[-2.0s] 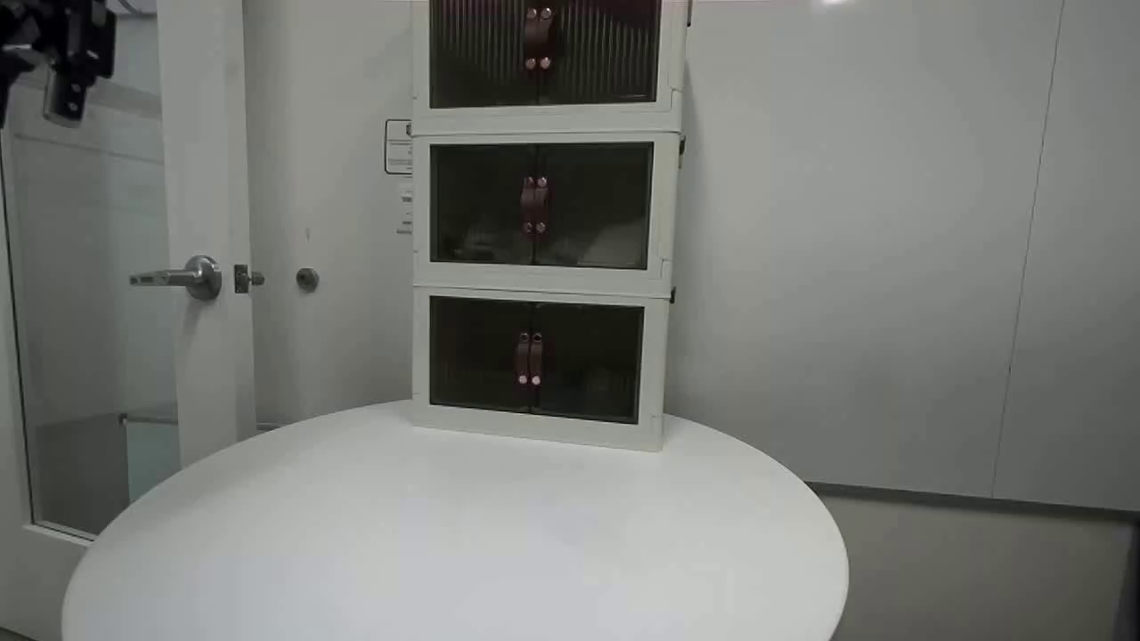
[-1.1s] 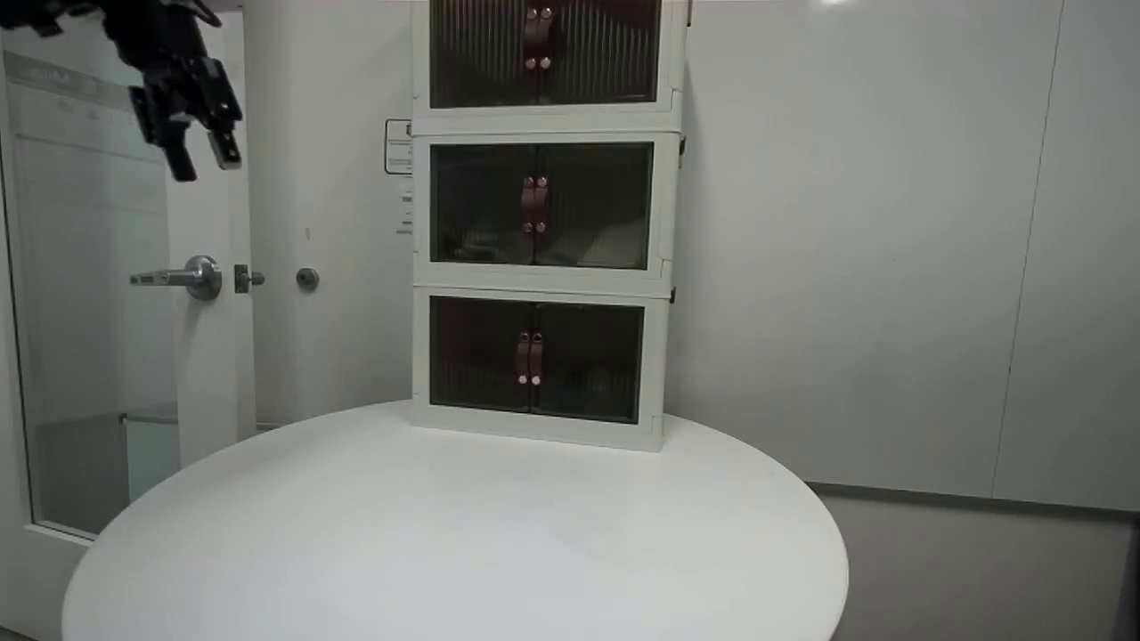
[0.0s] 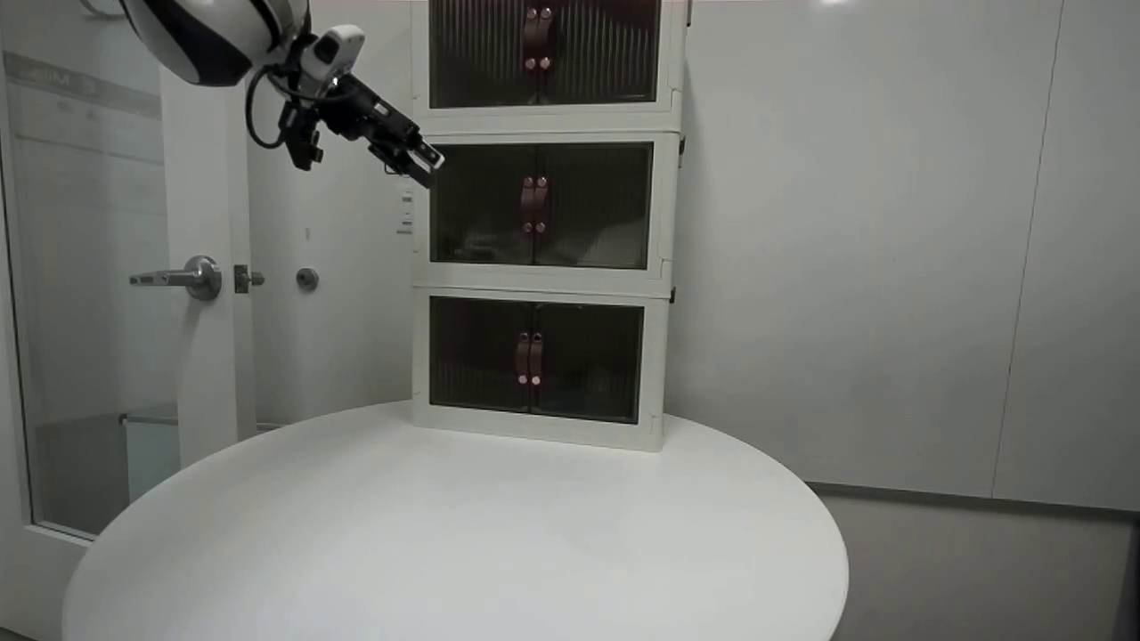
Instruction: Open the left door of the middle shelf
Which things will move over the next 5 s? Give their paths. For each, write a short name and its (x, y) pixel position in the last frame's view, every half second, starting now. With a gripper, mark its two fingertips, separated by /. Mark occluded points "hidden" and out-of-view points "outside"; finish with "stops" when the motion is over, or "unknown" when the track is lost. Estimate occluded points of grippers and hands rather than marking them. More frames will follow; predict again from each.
gripper: (442, 164)/(433, 182) (480, 172)/(475, 184) (506, 179)/(501, 187) (525, 191)/(517, 197) (530, 198)/(520, 201) (541, 199)/(530, 202) (545, 206)/(533, 209) (542, 209)/(530, 213) (531, 209)/(520, 212) (524, 213)/(514, 211) (494, 222)/(484, 214)

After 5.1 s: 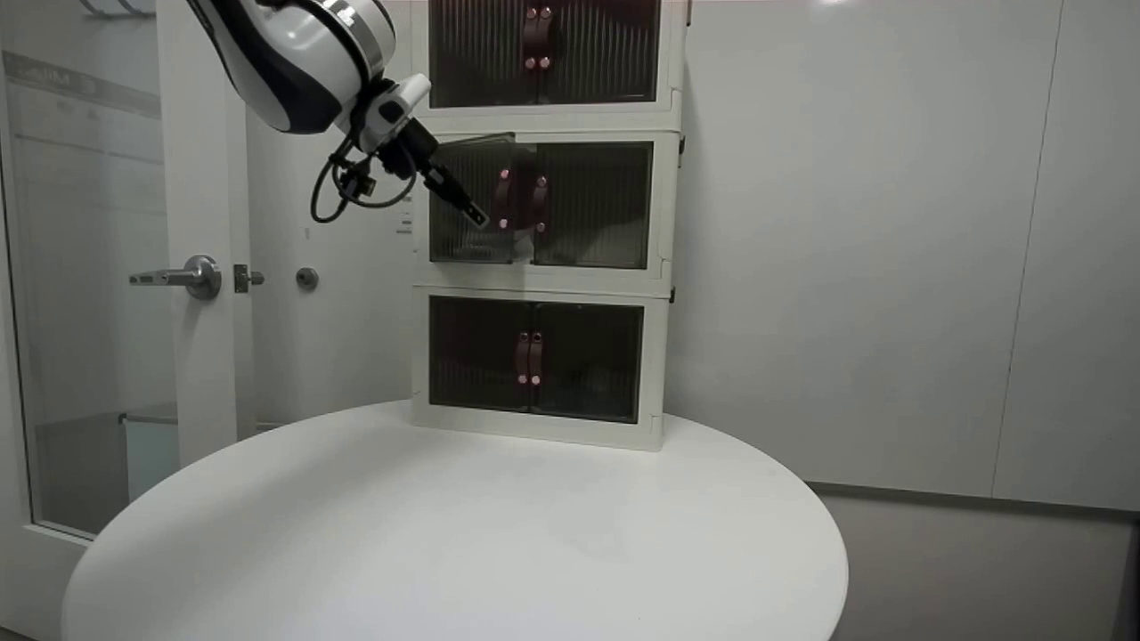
gripper: (487, 224)/(476, 215) (411, 215)/(395, 214) (416, 65)/(389, 106) (465, 14)/(421, 60) (466, 23)/(421, 67) (489, 32)/(431, 63) (519, 60)/(458, 78) (528, 87)/(474, 105) (517, 111)/(467, 128) (521, 128)/(473, 146) (523, 151)/(475, 167)

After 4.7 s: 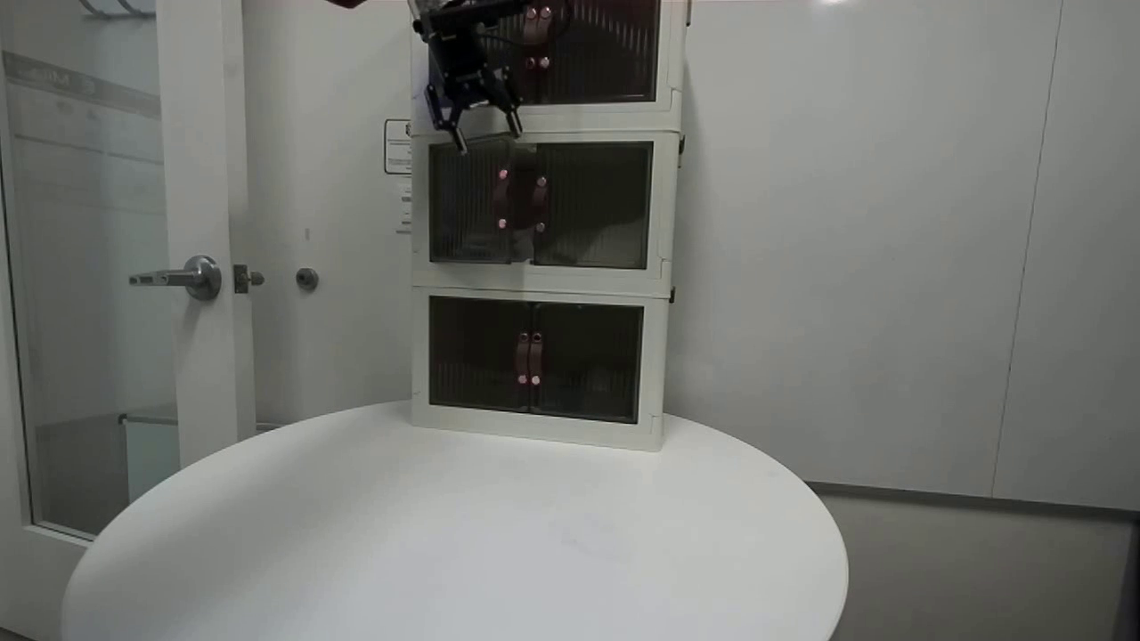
ribbed translucent cabinet door with brown handle: (472, 201) (469, 201) (466, 200) (463, 199) (461, 198) (461, 198) (460, 198) (457, 198) (448, 197) (426, 195) (406, 194)
gripper: (519, 136)/(471, 153) (522, 151)/(473, 166) (497, 135)/(446, 148) (456, 134)/(403, 144) (470, 69)/(414, 81) (492, 87)/(436, 100) (505, 137)/(450, 148) (503, 152)/(447, 162) (481, 156)/(425, 166) (442, 152)/(382, 161) (404, 149)/(343, 159)

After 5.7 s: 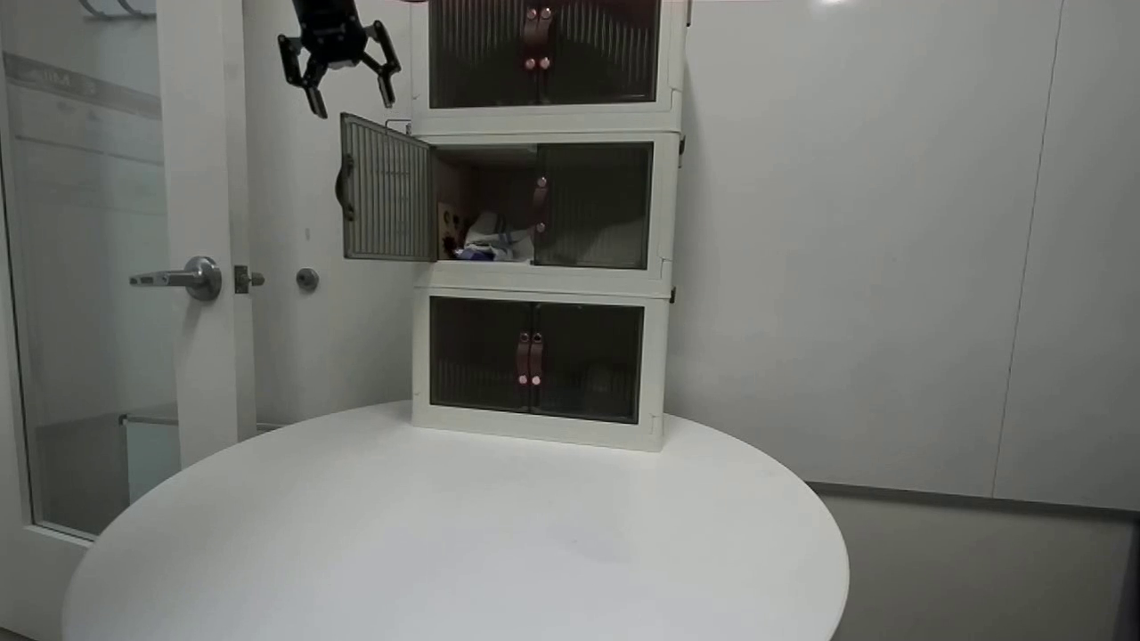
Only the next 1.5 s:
gripper: (391, 106)/(330, 118) (448, 31)/(386, 49) (490, 33)/(427, 50) (491, 74)/(427, 81)

